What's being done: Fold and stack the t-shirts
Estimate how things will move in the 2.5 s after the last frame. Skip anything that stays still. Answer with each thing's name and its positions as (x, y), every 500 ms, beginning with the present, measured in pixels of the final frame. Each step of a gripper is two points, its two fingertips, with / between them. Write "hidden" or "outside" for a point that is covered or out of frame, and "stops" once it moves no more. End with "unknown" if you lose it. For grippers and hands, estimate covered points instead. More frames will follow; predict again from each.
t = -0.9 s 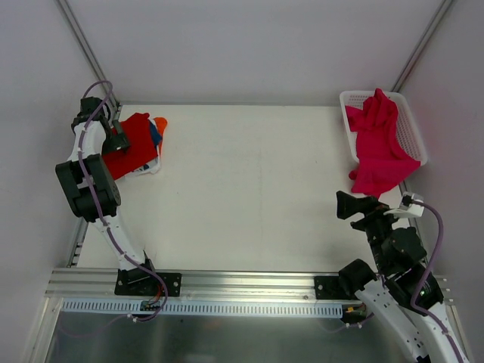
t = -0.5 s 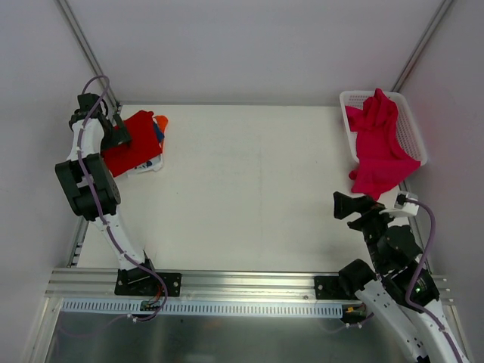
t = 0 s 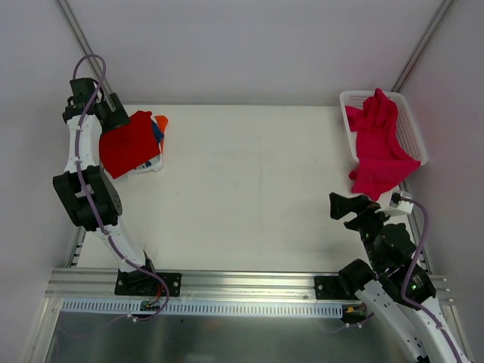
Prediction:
robot's left gripper: (102, 135)/(126, 123) (97, 124)/(123, 113) (112, 148)/(142, 139) (117, 190)/(146, 180) (121, 190)/(150, 182) (120, 191)/(149, 183)
robot's right gripper: (333, 193)/(355, 201) (333, 195)/(354, 202) (323, 198)/(346, 204) (320, 211)/(347, 214) (321, 218)/(348, 213) (314, 227)/(339, 218)

